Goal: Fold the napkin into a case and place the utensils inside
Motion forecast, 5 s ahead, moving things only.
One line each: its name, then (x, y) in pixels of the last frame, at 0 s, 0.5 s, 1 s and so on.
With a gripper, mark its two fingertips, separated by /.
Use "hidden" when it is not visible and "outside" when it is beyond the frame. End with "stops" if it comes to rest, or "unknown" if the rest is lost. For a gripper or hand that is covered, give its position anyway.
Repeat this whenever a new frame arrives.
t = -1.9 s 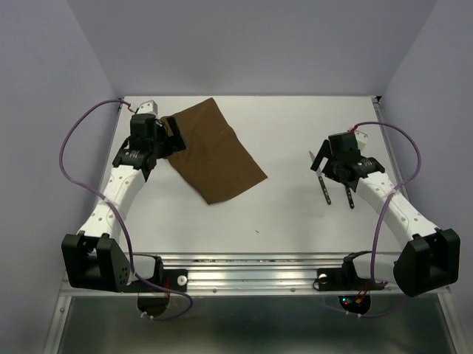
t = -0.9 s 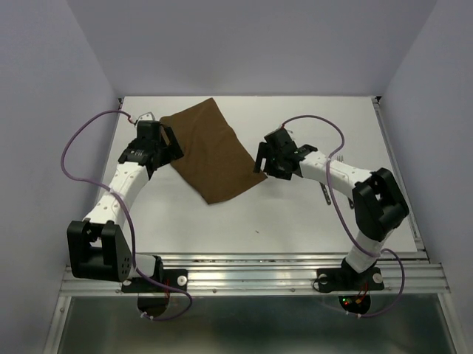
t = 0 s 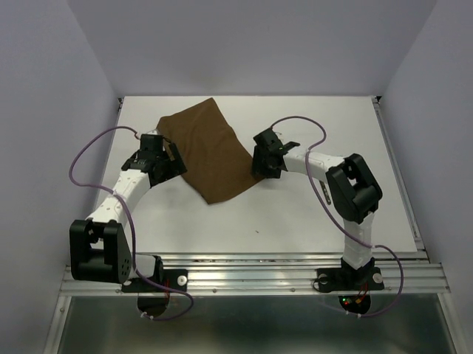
brown cloth napkin: (207, 151) (207, 151) (207, 148) (209, 137) (221, 136) (244, 151) stops
robot's left gripper: (163, 180)/(183, 171) (171, 189)/(190, 179) (191, 194)/(206, 187) (198, 183)/(198, 183) (170, 68)/(170, 68) (184, 140)/(194, 138) (194, 165)/(201, 162) (197, 159)/(201, 156) (201, 162)/(204, 159) (200, 162)/(204, 159) (201, 156)/(205, 153)
robot's right gripper: (254, 173)/(267, 175) (260, 174)/(260, 174) (260, 171)/(260, 171) (264, 166)/(264, 166) (258, 98)/(258, 98) (290, 172)/(290, 172) (294, 180)/(294, 180) (291, 176)/(291, 176) (290, 176)/(290, 176) stops

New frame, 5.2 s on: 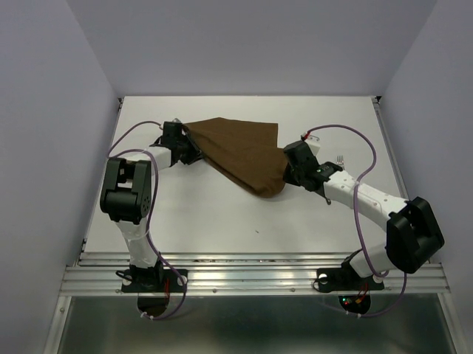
brown cloth napkin: (245, 153) (245, 153) (245, 153) (246, 150) (244, 139) (241, 122) (233, 134) (220, 165) (230, 178) (234, 167) (234, 175)
robot's left gripper: (201, 157)/(204, 155) (202, 160)/(205, 157) (201, 157)/(211, 150) (208, 153)/(208, 153) (193, 97)/(193, 97) (155, 58)/(155, 58) (120, 54)/(120, 54) (138, 77)/(138, 77) (167, 116)/(167, 116) (179, 119)/(179, 119) (175, 131)/(175, 131)
robot's right gripper: (287, 175)/(287, 175) (287, 174)/(287, 174) (287, 175)/(287, 175) (287, 175)/(287, 175) (289, 116)/(289, 116) (323, 69)/(323, 69) (344, 70)/(344, 70) (321, 93)/(321, 93) (298, 117)/(298, 117) (292, 113)/(292, 113) (293, 135)/(293, 135)

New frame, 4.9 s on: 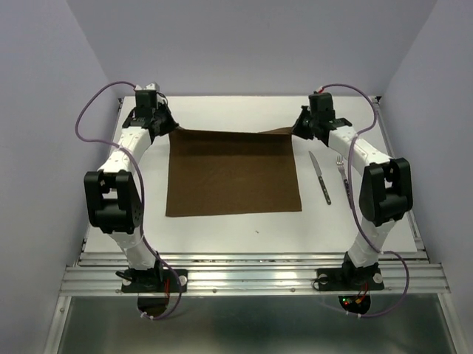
brown cloth napkin: (234, 173) (234, 181) (234, 184) (233, 184) (233, 180) (234, 172) (235, 178) (235, 184) stops
robot's left gripper: (176, 126)/(176, 126) (174, 161)/(174, 161) (177, 176)/(177, 176) (175, 172)/(175, 172) (175, 128)/(175, 128) (180, 118)/(180, 118) (179, 151)/(179, 151) (177, 169)/(177, 169) (177, 181)/(177, 181) (178, 185)/(178, 185) (179, 185)/(179, 185)
robot's right gripper: (292, 130)/(292, 130) (294, 162)/(294, 162) (296, 182)/(296, 182) (296, 180)/(296, 180) (294, 137)/(294, 137) (291, 123)/(291, 123) (296, 157)/(296, 157) (296, 175)/(296, 175) (295, 192)/(295, 192) (293, 202)/(293, 202) (293, 202)/(293, 202)

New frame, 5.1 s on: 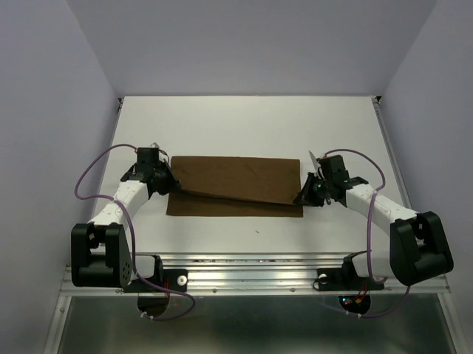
brown cloth napkin: (235, 187) (237, 187) (237, 187) (237, 187) (237, 187) (239, 186) (245, 181) (243, 173) stops
robot's left gripper: (179, 185)/(179, 185) (180, 184)/(180, 184) (179, 185)/(179, 185) (168, 191)/(186, 180) (168, 186)/(182, 178) (169, 200)/(178, 194) (181, 190)/(189, 186) (180, 182)/(188, 178) (179, 188)/(183, 186) (177, 189)/(183, 186) (180, 186)/(180, 186)
robot's right gripper: (293, 202)/(293, 202) (297, 195)/(297, 195) (297, 194)/(297, 194) (292, 192)/(310, 201) (293, 198)/(306, 203) (295, 204)/(302, 206) (293, 199)/(297, 200) (291, 189)/(294, 191) (292, 187)/(296, 188) stops

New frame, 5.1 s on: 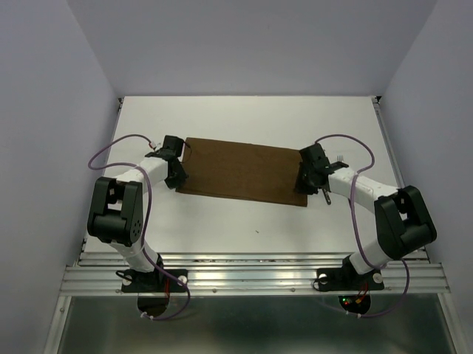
robot's right gripper: (296, 189)/(298, 190) (303, 189)/(310, 191) (304, 190)/(311, 192) (304, 190)/(311, 192) (309, 192)/(316, 194) (312, 197)/(319, 199) (307, 197)/(315, 200) (303, 202)/(307, 204) (303, 200)/(307, 202) (305, 201)/(305, 201) (303, 188)/(303, 188)

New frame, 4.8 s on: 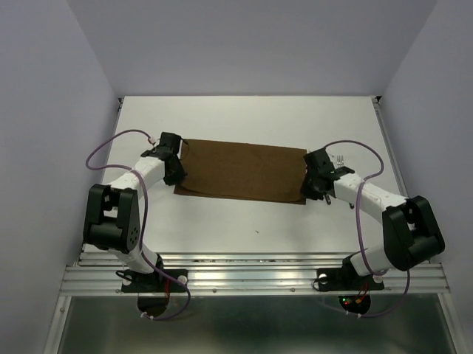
robot's left gripper: (179, 182)/(180, 182) (178, 175)/(178, 175) (179, 183)/(179, 182) (178, 177)/(179, 177) (178, 186)/(178, 185) (169, 186)/(184, 179) (213, 154)/(224, 149) (240, 147)/(249, 143) (244, 152)/(252, 148) (239, 150)/(247, 146) (231, 149)/(239, 145)
robot's right gripper: (304, 195)/(304, 195) (304, 187)/(304, 187) (306, 203)/(306, 203) (306, 192)/(306, 192) (307, 204)/(307, 204) (299, 193)/(319, 200) (282, 161)/(282, 161) (260, 153)/(260, 153) (258, 153)/(258, 153) (269, 154)/(269, 154) (296, 160)/(296, 160)

